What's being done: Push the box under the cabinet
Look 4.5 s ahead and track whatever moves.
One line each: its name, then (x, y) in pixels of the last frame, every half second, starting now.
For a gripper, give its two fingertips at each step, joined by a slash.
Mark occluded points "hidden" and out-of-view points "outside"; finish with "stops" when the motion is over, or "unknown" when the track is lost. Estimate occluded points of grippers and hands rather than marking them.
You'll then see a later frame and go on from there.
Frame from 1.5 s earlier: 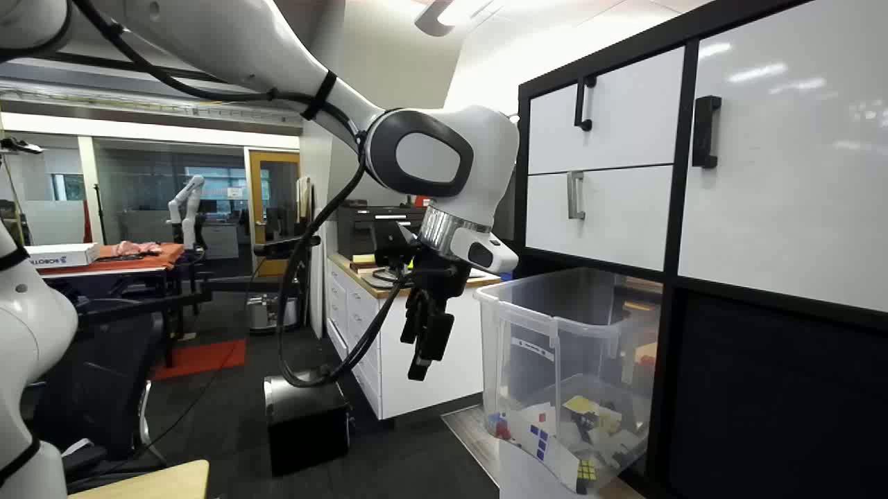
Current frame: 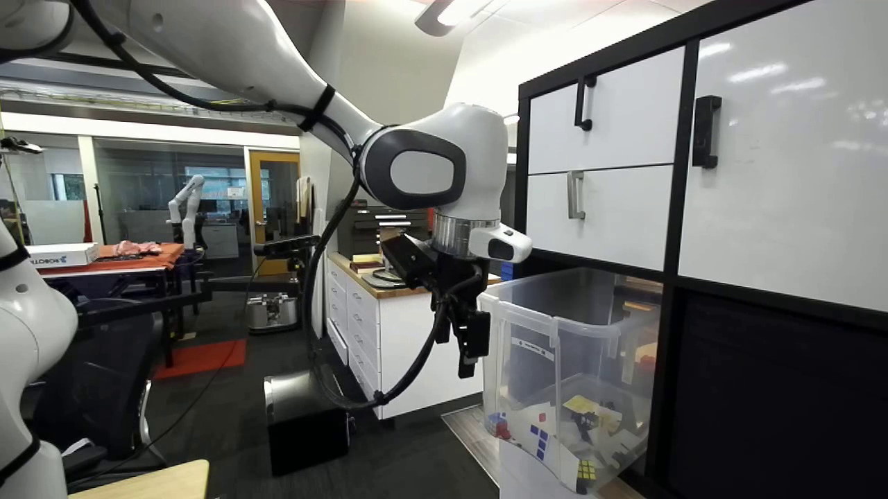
clear plastic storage box: (570, 378) (570, 378) (570, 378) (572, 378) (578, 374) (587, 367) (595, 362) stops
black robot gripper: (466, 377)/(462, 365) (505, 381)/(497, 369) (531, 381)/(521, 371) (542, 374)/(533, 365) (553, 367)/(544, 359) (565, 362)/(555, 355) (574, 358)/(564, 351) (578, 355)/(569, 348) (566, 387)/(555, 378) (541, 400)/(530, 390)

